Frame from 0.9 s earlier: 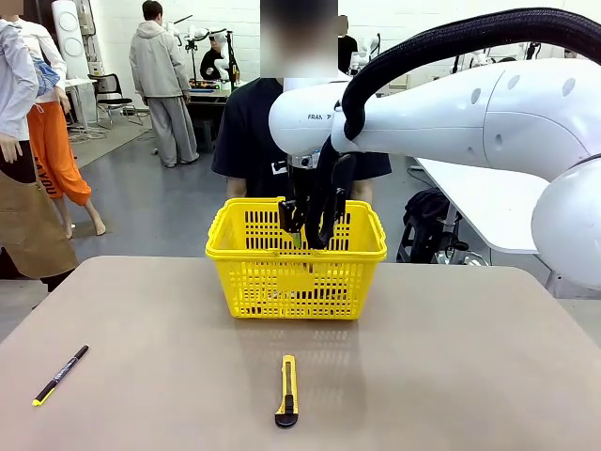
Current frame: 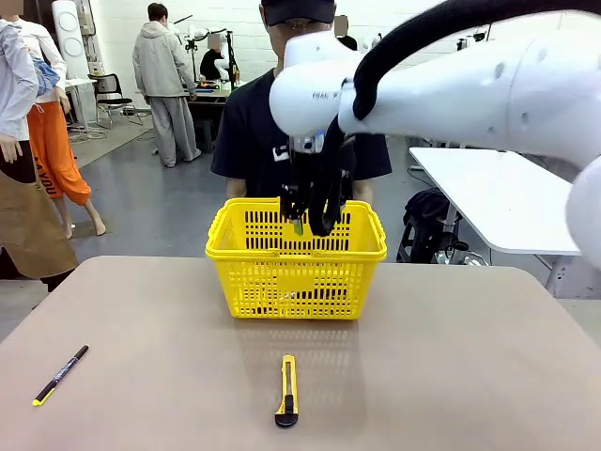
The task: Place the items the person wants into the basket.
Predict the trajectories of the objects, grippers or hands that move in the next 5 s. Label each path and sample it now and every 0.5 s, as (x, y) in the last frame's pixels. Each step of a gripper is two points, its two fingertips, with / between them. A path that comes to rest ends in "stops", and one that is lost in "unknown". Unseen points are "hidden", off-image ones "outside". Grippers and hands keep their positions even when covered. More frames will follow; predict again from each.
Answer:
robot's right gripper: (336, 224)/(300, 236) (369, 181)/(323, 191) (442, 230)/(386, 233) (487, 260)/(428, 258) (491, 261)/(432, 258) (491, 261)/(432, 258) (491, 261)/(432, 258) (491, 261)/(432, 258) (491, 261)/(432, 258) (545, 216)/(503, 202) outside

